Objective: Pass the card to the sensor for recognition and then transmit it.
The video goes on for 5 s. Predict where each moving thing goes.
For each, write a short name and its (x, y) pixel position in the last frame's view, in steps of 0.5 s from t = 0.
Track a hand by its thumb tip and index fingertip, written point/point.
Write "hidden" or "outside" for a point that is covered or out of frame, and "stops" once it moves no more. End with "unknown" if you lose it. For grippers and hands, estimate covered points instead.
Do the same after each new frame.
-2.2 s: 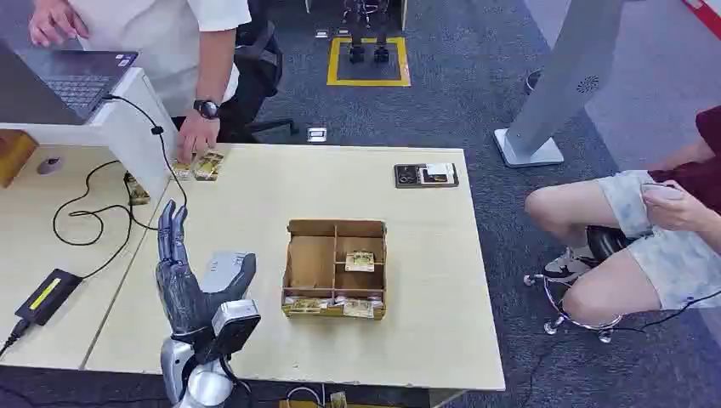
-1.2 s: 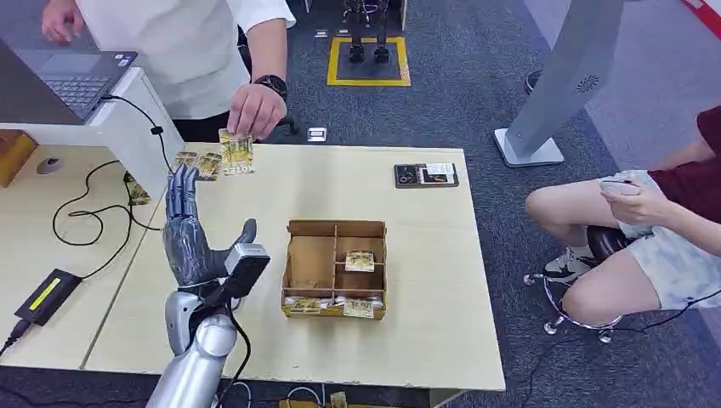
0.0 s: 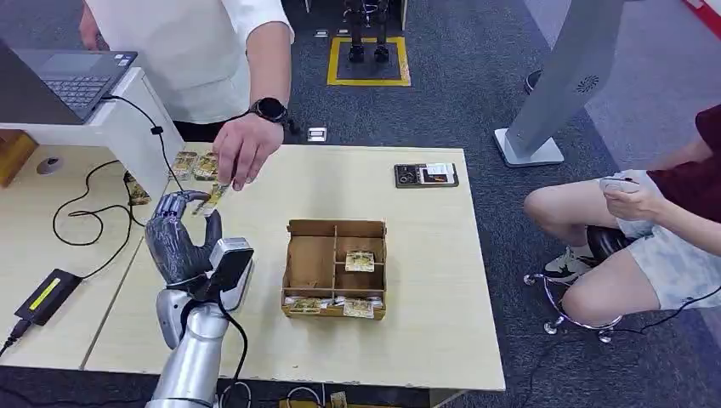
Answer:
yellow printed card: (212, 198) (208, 199) (205, 203) (188, 223) (180, 249) (203, 266) (215, 271) (221, 267) (227, 249) (230, 232) (228, 233)
light grey card reader: (223, 280) (223, 280) (223, 280) (223, 280) (223, 280) (226, 280) (241, 282) (247, 283) (249, 283) (233, 273) (227, 271)
white VR controller: (623, 190) (620, 199) (598, 227) (584, 248) (577, 254) (575, 252) (575, 250) (579, 237) (589, 215) (582, 220) (583, 222)
robot hand: (214, 211)/(207, 196) (200, 204)/(200, 198) (192, 209)/(194, 203) (175, 230)/(175, 223) (167, 255)/(166, 248) (193, 271)/(191, 263) (207, 276)/(206, 267) (212, 270)/(210, 262) (215, 253)/(214, 245) (215, 238)/(214, 231) (219, 246)/(211, 228)
standing person's right hand with watch: (220, 176)/(224, 185) (220, 183)/(235, 194) (231, 166)/(243, 172) (245, 147)/(253, 159) (242, 147)/(250, 159) (243, 147)/(251, 159) (245, 147)/(252, 160) (245, 186)/(252, 201) (244, 244)/(255, 258) (215, 229)/(231, 253) (219, 227)/(231, 245)
seated operator's hand: (625, 179)/(605, 193) (623, 186)/(603, 200) (600, 214)/(583, 229) (584, 231)/(571, 252) (578, 238)/(567, 257) (575, 236)/(567, 255) (575, 233)/(566, 251) (581, 220)/(567, 238) (591, 201)/(573, 214) (585, 206)/(567, 220) (587, 207)/(567, 222)

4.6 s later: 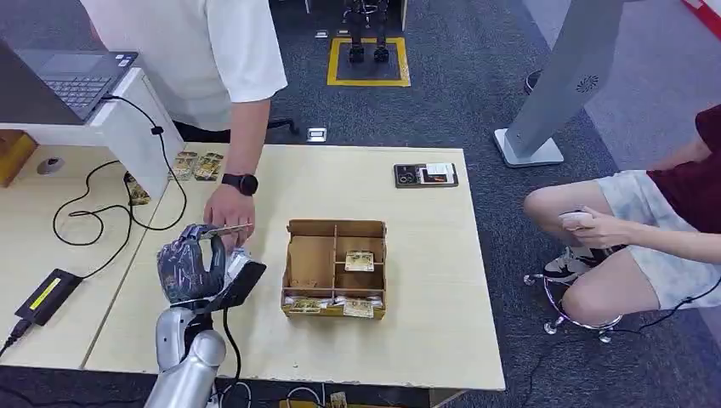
yellow printed card: (230, 229) (228, 234) (225, 240) (210, 163) stops
white VR controller: (580, 223) (584, 221) (588, 220) (633, 207) (666, 198) (664, 188) (646, 189) (631, 193) (623, 197) stops
robot hand: (215, 236)/(214, 229) (220, 249)/(211, 228) (224, 261)/(207, 227) (233, 261)/(193, 212) (231, 256)/(171, 211) (279, 305)/(252, 255) (304, 328)/(295, 279) (315, 336)/(321, 288) (311, 330)/(326, 283) (306, 323)/(321, 284) (303, 317)/(314, 291)
standing person's right hand with watch: (207, 223)/(225, 249) (222, 228)/(233, 244) (237, 232)/(240, 239) (222, 156)/(224, 162) (203, 167)/(207, 184) (197, 168)/(203, 181) (196, 165)/(205, 181) (210, 161)/(223, 179) (220, 159)/(232, 176) stops
seated operator's hand: (584, 208)/(566, 223) (588, 206)/(568, 222) (593, 204)/(570, 221) (634, 195)/(615, 200) (664, 184)/(648, 187) (662, 172)/(648, 174) (646, 174)/(631, 177) (630, 180)/(613, 184) (620, 186)/(602, 191) (618, 189)/(600, 194) (617, 190)/(600, 197)

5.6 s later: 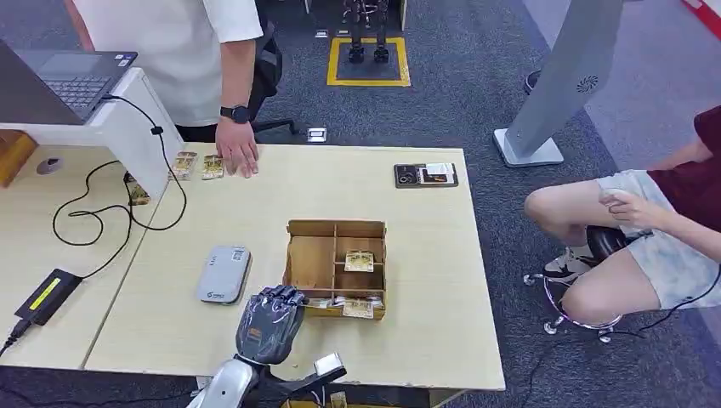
yellow printed card: (305, 305) (303, 297) (299, 276) (292, 237) (282, 198) (265, 164) (261, 157) hidden hidden (210, 166) (212, 165)
white VR controller: (618, 202) (623, 181) (620, 160) (608, 141) (597, 124) (594, 118) (612, 119) (646, 137) (680, 158) (704, 192) (717, 206)
robot hand: (300, 310)/(305, 299) (298, 299)/(302, 289) (293, 277)/(296, 267) (283, 239)/(286, 228) (272, 199)/(274, 189) (256, 167)/(254, 154) (256, 165)/(249, 147) (261, 176)/(228, 135) (261, 186)/(203, 127) (247, 207)/(180, 150) (217, 265)/(146, 210)
standing person's right hand with watch: (220, 158)/(230, 174) (220, 158)/(230, 174) (228, 160)/(236, 175) (246, 166)/(252, 180) (262, 169)/(266, 183) (271, 160)/(272, 176) (267, 156)/(265, 170) (234, 159)/(235, 173) (204, 165)/(211, 179) (205, 166)/(218, 179) (184, 157)/(189, 169)
seated operator's hand: (616, 190)/(600, 200) (623, 169)/(605, 178) (622, 149)/(602, 157) (611, 129)/(590, 137) (603, 111)/(579, 119) (606, 104)/(575, 114) (625, 105)/(592, 115) (661, 122)/(626, 132) (697, 143)/(659, 153) (715, 179)/(687, 187) (719, 194)/(705, 201)

